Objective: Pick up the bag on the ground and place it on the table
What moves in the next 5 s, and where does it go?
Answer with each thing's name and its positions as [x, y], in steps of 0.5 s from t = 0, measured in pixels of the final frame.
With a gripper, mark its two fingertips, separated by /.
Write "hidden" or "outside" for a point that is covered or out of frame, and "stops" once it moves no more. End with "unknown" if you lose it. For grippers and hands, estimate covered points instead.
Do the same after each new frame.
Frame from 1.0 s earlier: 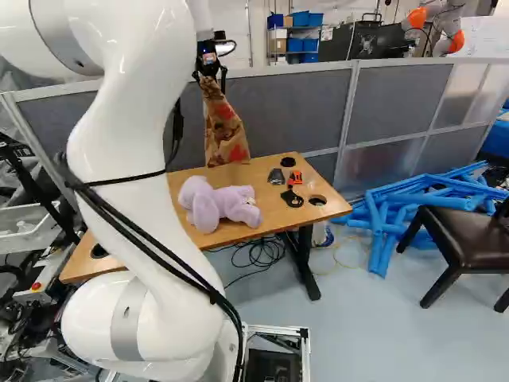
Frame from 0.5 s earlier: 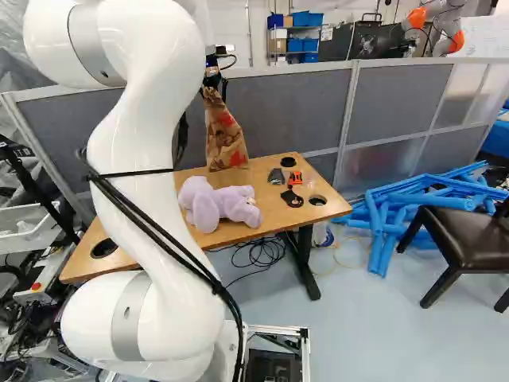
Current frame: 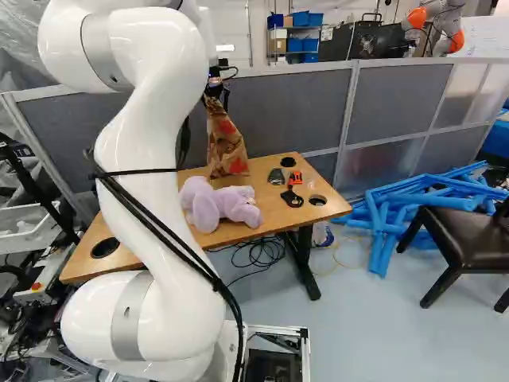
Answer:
brown paper bag with red print: [226, 141] [228, 148] [227, 151] [227, 154] [225, 152] [224, 151] [224, 151] [224, 151] [225, 150] [225, 148] [230, 142]
black gripper with orange fingertips: [218, 119]/[223, 119] [220, 129]/[225, 128] [217, 133]/[229, 131] [212, 138]/[235, 134] [206, 135]/[239, 130] [203, 128]/[239, 123] [202, 118]/[237, 113] [201, 110]/[236, 104] stops

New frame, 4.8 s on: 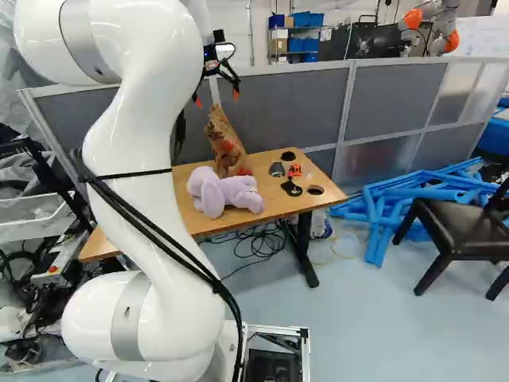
brown paper bag with red print: [228, 144] [233, 138] [238, 133] stops
black gripper with orange fingertips: [200, 107]/[235, 101] [200, 107]/[235, 101] [200, 107]/[235, 101] [202, 109]/[236, 102] [203, 111]/[237, 104] [207, 116]/[240, 109] [210, 123]/[242, 116] [211, 131]/[241, 125] [213, 140]/[241, 133] [212, 149]/[238, 144] [206, 161]/[233, 157]

